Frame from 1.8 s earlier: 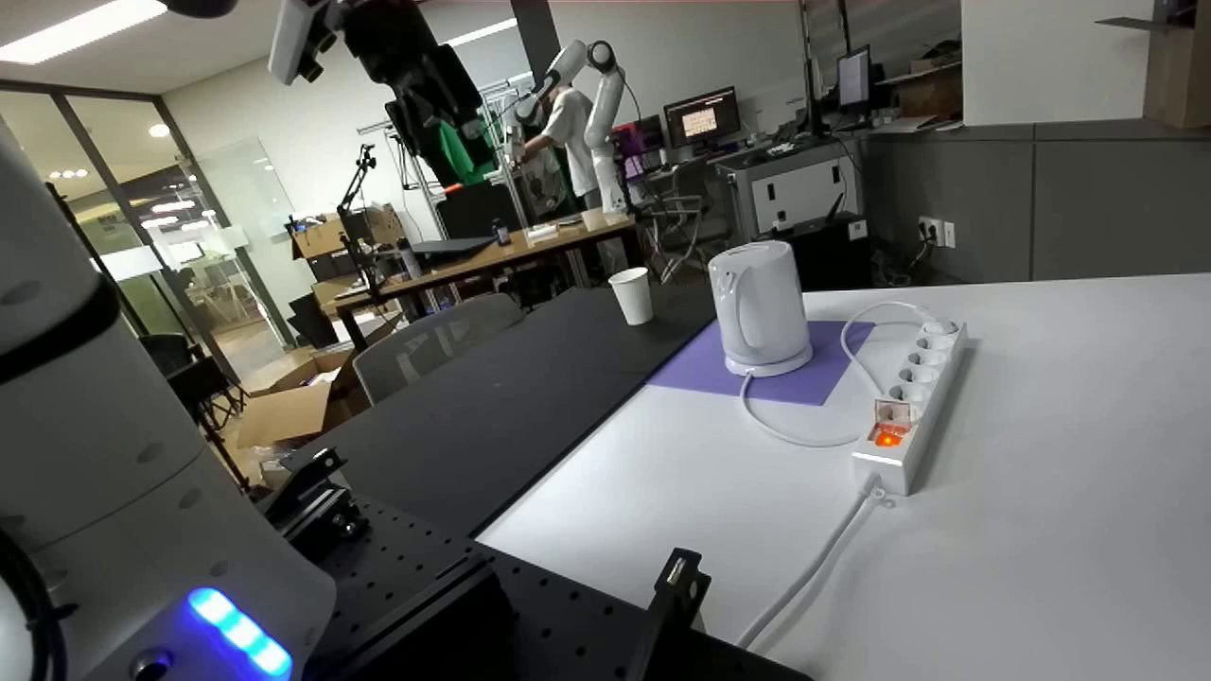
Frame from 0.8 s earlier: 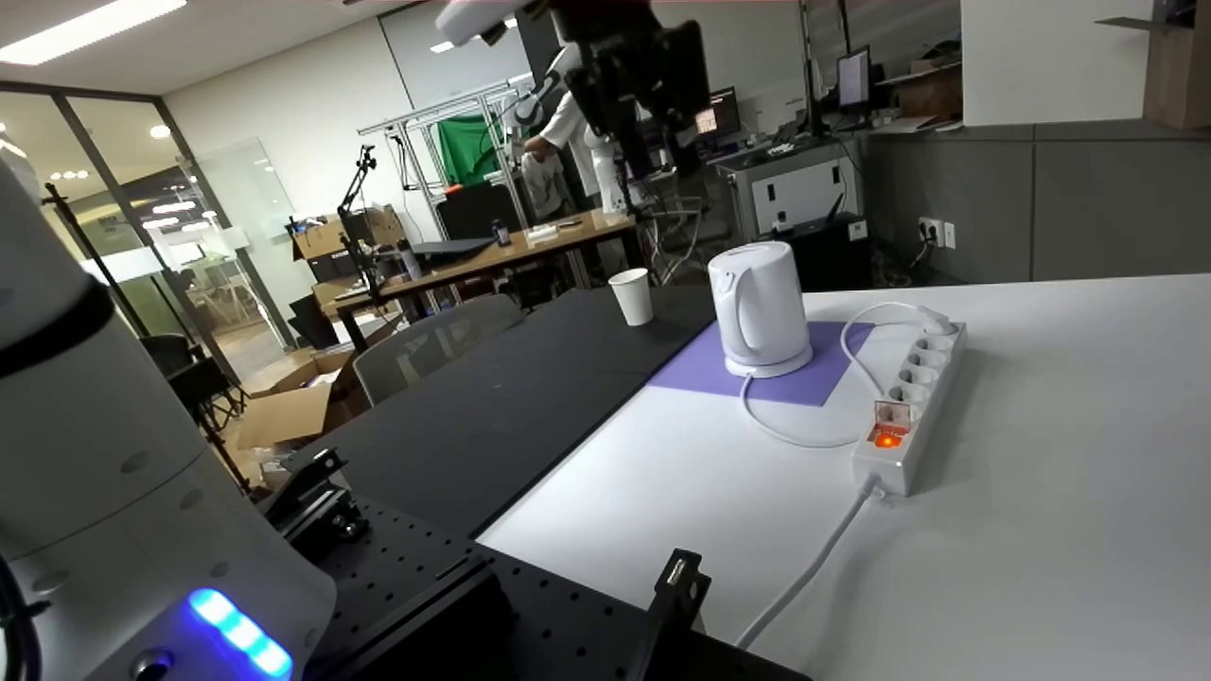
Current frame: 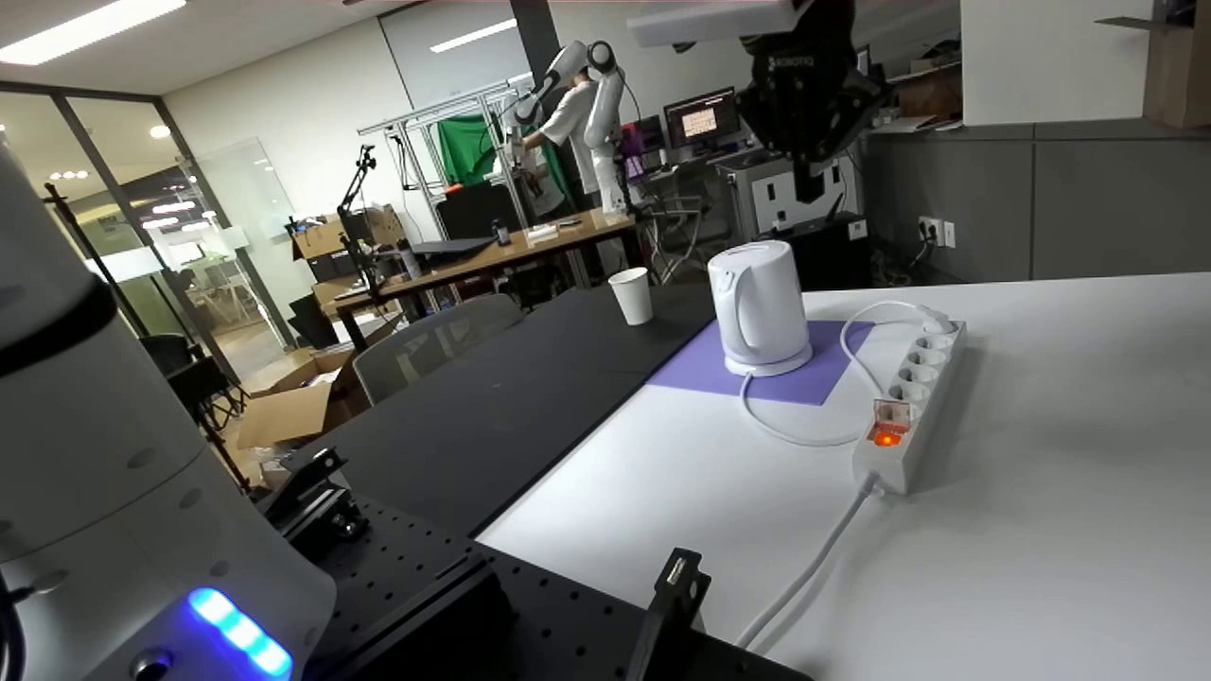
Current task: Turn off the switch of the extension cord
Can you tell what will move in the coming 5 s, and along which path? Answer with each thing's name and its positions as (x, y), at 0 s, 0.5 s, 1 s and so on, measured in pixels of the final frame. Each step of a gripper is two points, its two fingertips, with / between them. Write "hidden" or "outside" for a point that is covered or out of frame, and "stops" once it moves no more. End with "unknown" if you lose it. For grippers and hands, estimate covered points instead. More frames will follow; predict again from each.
gripper: (814, 197)/(813, 197) (816, 197)/(815, 197) (814, 206)/(814, 206) (843, 260)/(843, 260) (872, 335)/(871, 335) (903, 398)/(901, 398) (905, 422)/(904, 421) (900, 429)/(899, 429) (909, 425)/(909, 424) (909, 426)/(909, 425) (894, 437)/(893, 437)

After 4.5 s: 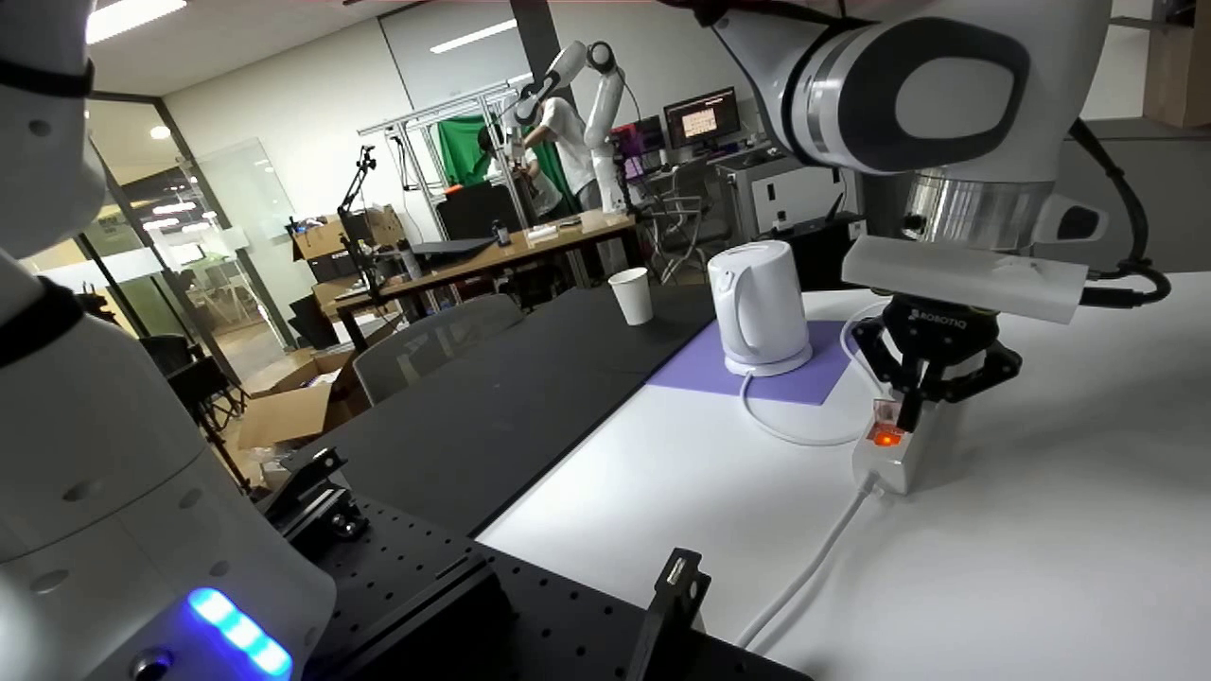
white power strip: (912, 403) (912, 403) (912, 402) (910, 401) (910, 401) (908, 399) (904, 393) (899, 387) stops
gripper: (909, 426)/(908, 426) (894, 438)/(893, 438) (896, 439)/(895, 438) (893, 438)/(892, 438) (893, 437)/(892, 437) (892, 435)/(891, 435) (881, 429)/(880, 428) (871, 422)/(870, 422) stops

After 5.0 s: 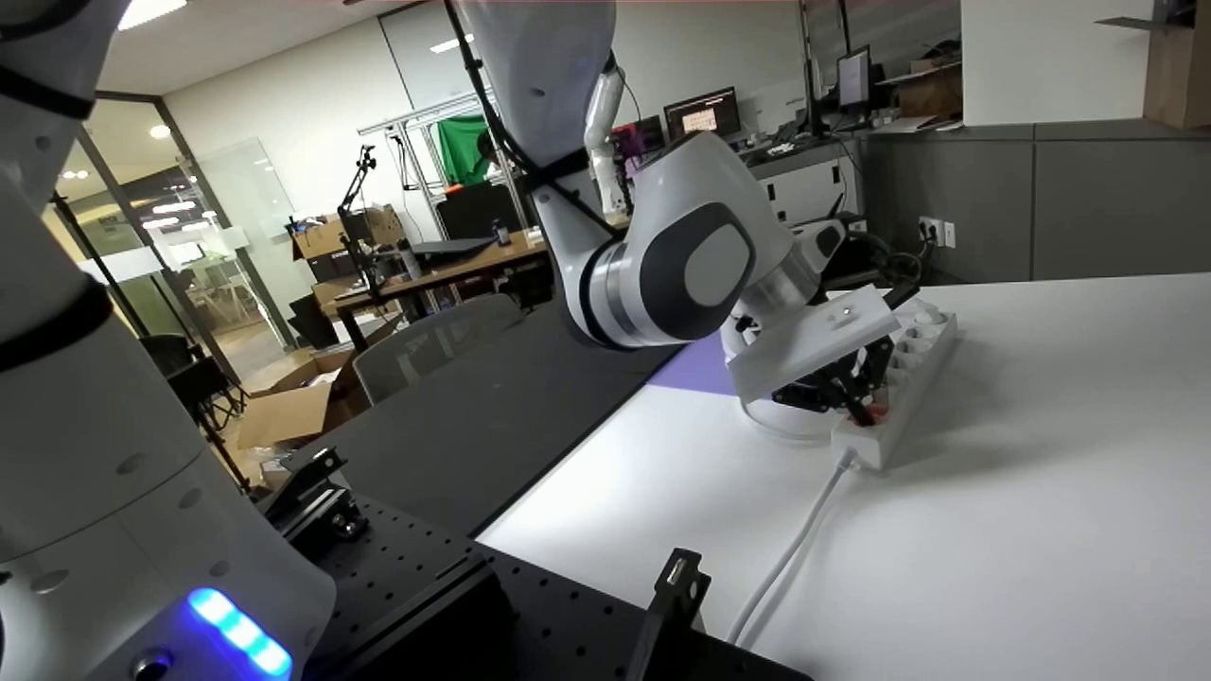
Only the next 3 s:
white power strip: (897, 384) (897, 384) (897, 384) (891, 384) (870, 386) stops
gripper: (865, 416)/(864, 416) (862, 416)/(861, 417) (860, 417)/(860, 417) (854, 415)/(853, 416) (804, 409)/(803, 409) (802, 368)/(801, 368) (798, 320)/(797, 321)

